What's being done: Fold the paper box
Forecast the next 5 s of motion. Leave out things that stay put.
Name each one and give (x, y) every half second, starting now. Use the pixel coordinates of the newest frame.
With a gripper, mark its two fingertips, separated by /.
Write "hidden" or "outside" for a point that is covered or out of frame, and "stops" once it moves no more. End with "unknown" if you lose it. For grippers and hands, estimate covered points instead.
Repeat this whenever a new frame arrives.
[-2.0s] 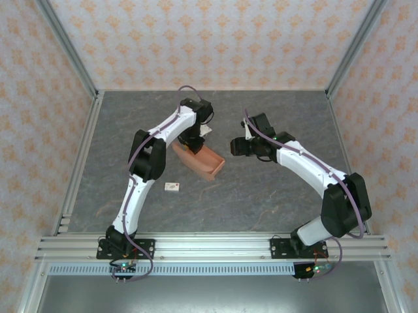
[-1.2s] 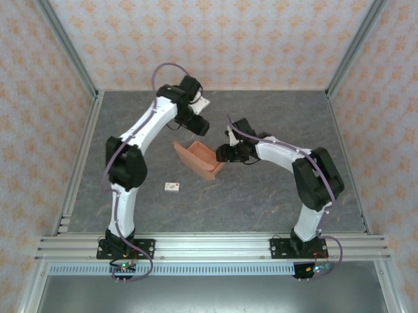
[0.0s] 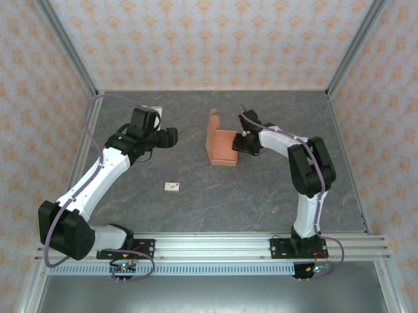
small white card packet: (172, 187) (172, 187) (172, 187) (172, 187) (172, 187) (172, 187) (179, 178) (191, 166) hidden hidden hidden
robot's left gripper: (156, 134)/(174, 134) (156, 131)/(173, 131) (153, 139)/(170, 138) (127, 147)/(143, 138) (118, 142)/(132, 131) (117, 142)/(132, 131) (118, 142)/(132, 131) (133, 140)/(147, 132) (136, 140)/(151, 132) (136, 140)/(152, 133) (151, 141)/(167, 136)
robot's right gripper: (236, 147)/(244, 149) (229, 153)/(238, 157) (209, 158)/(218, 161) (179, 183)/(189, 173) (171, 192)/(177, 178) (172, 190)/(175, 182) (175, 188)/(177, 184) (209, 151)/(213, 146) (219, 147)/(222, 142) (218, 152)/(222, 145) (220, 147)/(227, 139)

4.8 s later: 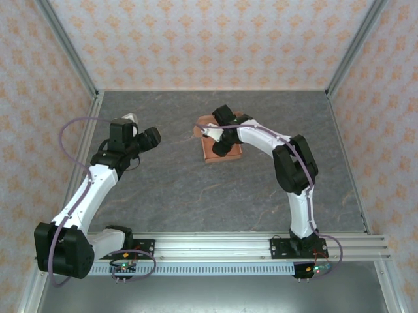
robot's left gripper: (140, 140)/(156, 133) (168, 137)/(183, 138) (178, 132)/(193, 137) (182, 126)/(196, 132) (187, 124)/(199, 130) (194, 122)/(202, 126) (199, 123)/(201, 124) (202, 124)/(202, 124) (200, 126)/(201, 126) (201, 130)/(201, 130) (200, 133)/(201, 133)
robot's right gripper: (218, 151)/(223, 143) (242, 125)/(255, 120) (239, 129)/(250, 125) (237, 124)/(241, 122) (238, 124)/(240, 123) (238, 123)/(239, 122) (238, 122)/(239, 122) (238, 122)/(238, 122) (235, 122)/(235, 122) (236, 125)/(236, 125) (235, 126)/(235, 126)

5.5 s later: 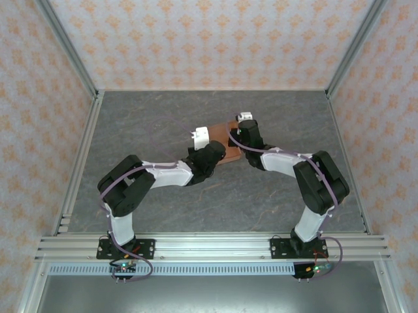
robot's left gripper: (201, 139)/(201, 139) (201, 144)/(202, 143) (200, 150)/(202, 149) (197, 150)/(200, 150) (197, 151)/(199, 150) (197, 151)/(199, 150) (197, 151)/(199, 151) (193, 151)/(201, 151) (188, 153)/(201, 152) (186, 159)/(200, 159) (187, 164)/(203, 167)
robot's right gripper: (235, 129)/(235, 129) (235, 132)/(235, 132) (237, 140)/(238, 139) (236, 145)/(244, 145) (241, 142)/(251, 141) (233, 117)/(246, 118) (229, 130)/(241, 131) (230, 135)/(242, 136) stops

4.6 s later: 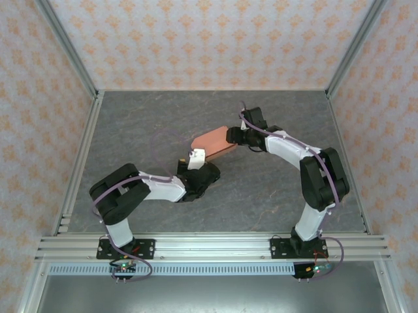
robot's left gripper: (185, 160)/(200, 162) (189, 162)/(205, 166) (190, 143)/(205, 144) (174, 149)/(191, 150) (174, 156)/(190, 162) (177, 156)/(193, 163) (187, 145)/(198, 150) (195, 140)/(197, 141) (193, 137)/(193, 137) stops
robot's right gripper: (229, 136)/(241, 137) (230, 136)/(241, 137) (230, 137)/(241, 137) (236, 126)/(249, 126) (239, 144)/(253, 141) (232, 138)/(243, 134) (228, 127)/(238, 124) (228, 126)/(238, 123) (233, 129)/(244, 126) (229, 133)/(237, 130) (228, 128)/(230, 127)

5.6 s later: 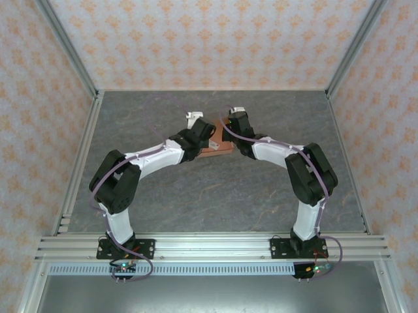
salmon-pink paper box with lid: (214, 138) (215, 141) (214, 141) (215, 142) (216, 144) (214, 146) (210, 145) stops
robot's left gripper: (195, 133)/(195, 133) (196, 138)/(197, 138) (196, 135)/(196, 135) (196, 141)/(197, 141) (197, 143)/(197, 143) (197, 147)/(197, 147) (194, 147)/(194, 147) (192, 148)/(192, 148) (192, 148)/(192, 148) (189, 149)/(193, 149) (185, 155)/(194, 154)
robot's right gripper: (229, 127)/(229, 127) (229, 129)/(229, 129) (229, 129)/(229, 129) (229, 131)/(230, 131) (230, 133)/(231, 133) (231, 139)/(233, 138) (232, 146)/(241, 145) (239, 135)/(250, 135) (222, 122)/(235, 123) (223, 132)/(235, 133) (223, 135)/(234, 136)

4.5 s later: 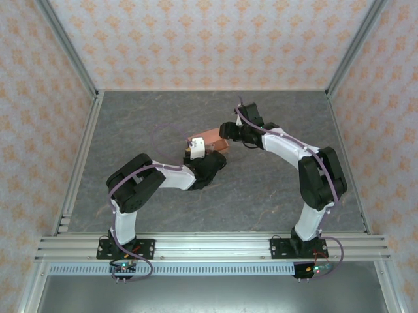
robot's left gripper: (189, 149)/(193, 149) (186, 154)/(194, 153) (182, 160)/(196, 160) (189, 161)/(204, 164) (185, 143)/(199, 143) (184, 151)/(198, 151) (185, 150)/(199, 150) (180, 137)/(197, 137) (181, 130)/(197, 132) (193, 132)/(206, 136) (194, 144)/(206, 145)
robot's right gripper: (223, 132)/(235, 133) (223, 135)/(234, 136) (223, 135)/(234, 137) (223, 135)/(234, 136) (222, 136)/(233, 137) (224, 141)/(234, 141) (225, 141)/(236, 141) (229, 141)/(242, 140) (224, 158)/(235, 160) (215, 156)/(222, 161) (220, 151)/(226, 155)

